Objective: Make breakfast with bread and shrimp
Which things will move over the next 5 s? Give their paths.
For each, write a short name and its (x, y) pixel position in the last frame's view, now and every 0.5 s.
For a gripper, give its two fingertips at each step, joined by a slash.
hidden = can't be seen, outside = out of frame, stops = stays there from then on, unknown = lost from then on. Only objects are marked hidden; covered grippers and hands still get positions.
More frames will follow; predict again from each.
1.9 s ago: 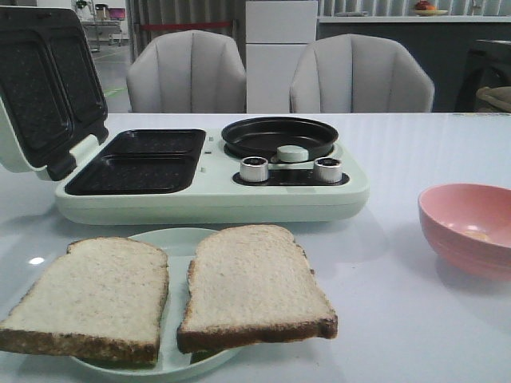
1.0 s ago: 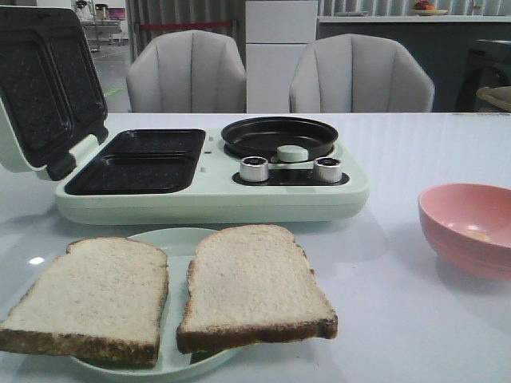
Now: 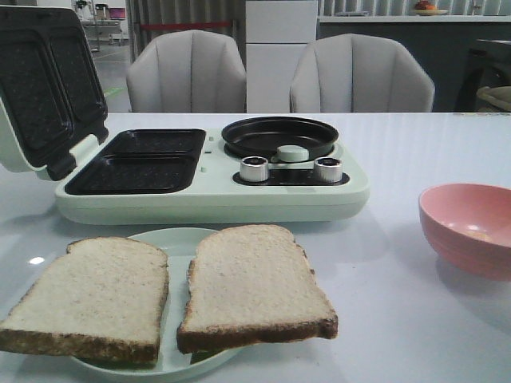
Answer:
bread slice: (93, 299) (93, 299) (93, 299) (93, 299) (94, 297) (98, 254) (111, 112) (164, 55) (164, 95) (165, 121) (165, 131)
robot's left gripper: outside outside outside (8, 286)/outside (52, 297)/(43, 365) (43, 294)/(42, 318) (17, 12)/(26, 36) (127, 27)/(132, 42) (149, 68)/(153, 78) (144, 112)/(148, 123) (131, 105)/(142, 137)

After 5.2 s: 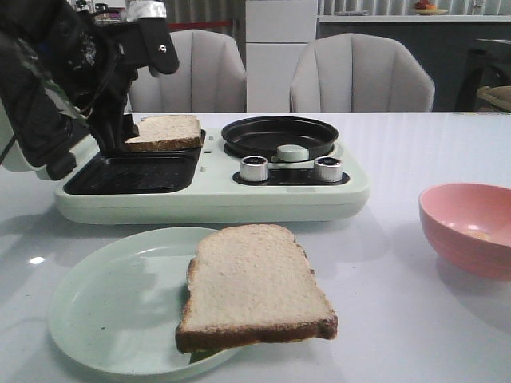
bread slice: (255, 289) (255, 289) (255, 289) (255, 289) (255, 289) (255, 289) (255, 289) (257, 278) (261, 251) (186, 78) (126, 127)
robot's left gripper: (128, 90)/(140, 125) (61, 63)/(100, 91) outside outside outside stops
robot's right gripper: outside outside outside outside (422, 182)/(468, 202) (314, 275)/(359, 292) (270, 276)/(322, 295) (272, 281)/(298, 292) (272, 215)/(296, 226) (206, 50)/(229, 67) (138, 111)/(157, 122)

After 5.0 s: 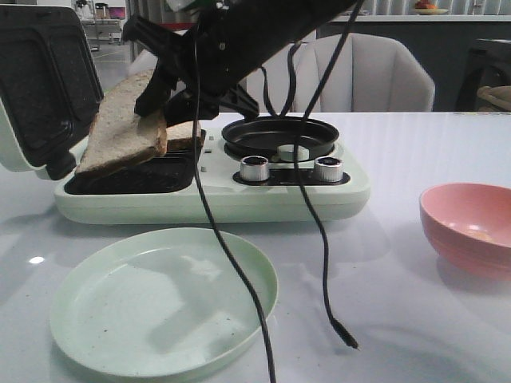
bread slice: (125, 127) (132, 148) (137, 161) stops
mint green sandwich maker lid: (45, 91) (45, 91) (45, 91) (45, 91) (45, 91) (45, 91) (45, 91) (79, 103) (118, 116) (131, 129) (137, 141)
robot's left gripper: outside outside outside outside outside outside outside outside (54, 51)/(61, 46) (161, 26)/(171, 22) (151, 42)/(162, 39)
robot's right gripper: (138, 111)/(157, 122) (143, 114)/(180, 135) (207, 27)/(250, 29) outside (495, 60)/outside stops

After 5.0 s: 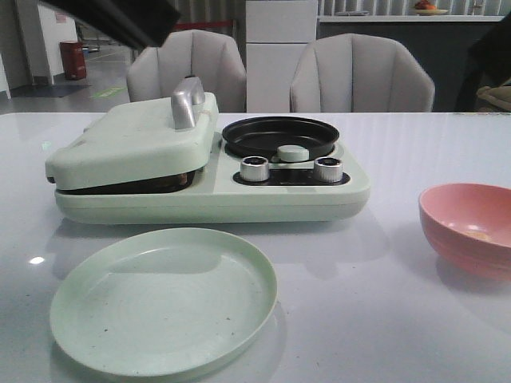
pink bowl: (477, 230) (477, 230) (477, 230) (477, 230) (477, 229) (462, 180) (361, 70) (305, 65) (292, 43) (293, 17) (290, 26)
shrimp: (477, 239) (477, 239) (477, 239) (477, 239) (476, 238) (455, 190) (344, 95) (297, 95) (288, 78) (291, 52) (290, 62)
shrimp: hidden hidden hidden hidden hidden (473, 185) (363, 96) (311, 94) (301, 77) (302, 53) (302, 62)
robot's left gripper: (159, 35)/(170, 32) outside outside stops
robot's right gripper: (495, 61)/outside (494, 60)/outside outside outside outside outside (398, 52)/(412, 47) (327, 39)/(337, 29) outside outside outside

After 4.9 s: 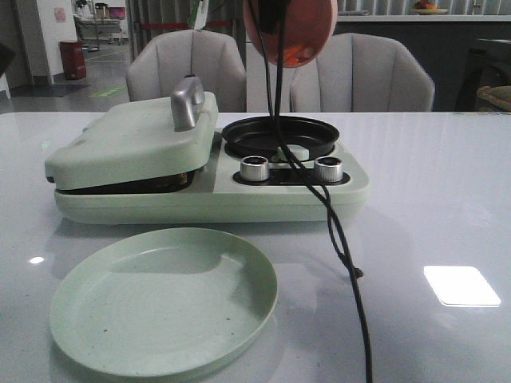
pink bowl: (290, 19) (291, 48) (287, 47) (288, 33) (296, 36) (299, 33) (381, 20) (481, 152) (485, 221) (482, 233) (482, 233)
shrimp: (291, 54) (290, 85) (286, 84) (278, 80) (266, 134) (281, 150) stops
shrimp: (302, 55) (302, 86) (298, 85) (292, 81) (288, 130) (307, 140) stops
robot's right gripper: outside (294, 2)/outside outside (293, 1)/outside outside outside outside outside outside outside (486, 46)/outside

